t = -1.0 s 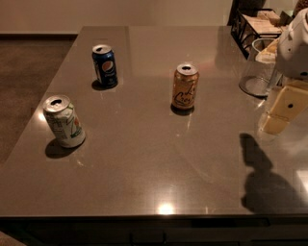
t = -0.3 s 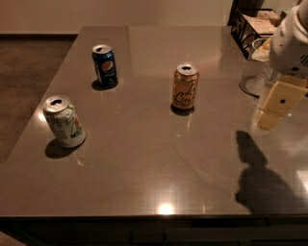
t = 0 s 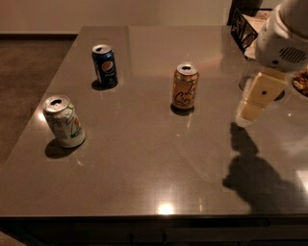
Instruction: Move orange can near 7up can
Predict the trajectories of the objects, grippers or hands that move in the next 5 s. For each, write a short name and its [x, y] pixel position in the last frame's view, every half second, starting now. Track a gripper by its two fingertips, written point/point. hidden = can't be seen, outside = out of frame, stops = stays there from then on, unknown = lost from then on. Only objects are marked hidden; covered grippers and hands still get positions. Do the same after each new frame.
orange LaCroix can: [185, 86] [185, 86] [185, 86] [185, 86] [185, 86] [181, 86] [178, 86] [162, 85] [147, 87] [134, 102] [121, 117]
robot gripper: [242, 122]/[247, 54] [216, 111]/[232, 51] [193, 104]/[215, 54] [177, 100]/[202, 57] [168, 98]/[194, 59] [167, 92]/[185, 65] [165, 86]/[177, 72] [150, 85]/[162, 69] [134, 89]/[147, 73] [121, 105]/[133, 87] [108, 122]/[119, 102]

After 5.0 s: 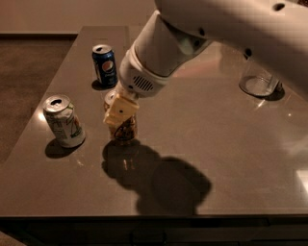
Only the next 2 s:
orange LaCroix can: [121, 117] [110, 121] [102, 121] stops
robot gripper: [108, 122]/[119, 102] [96, 127]/[108, 107] [88, 127]/[100, 107] [87, 131]/[100, 104] [85, 142]/[105, 93]

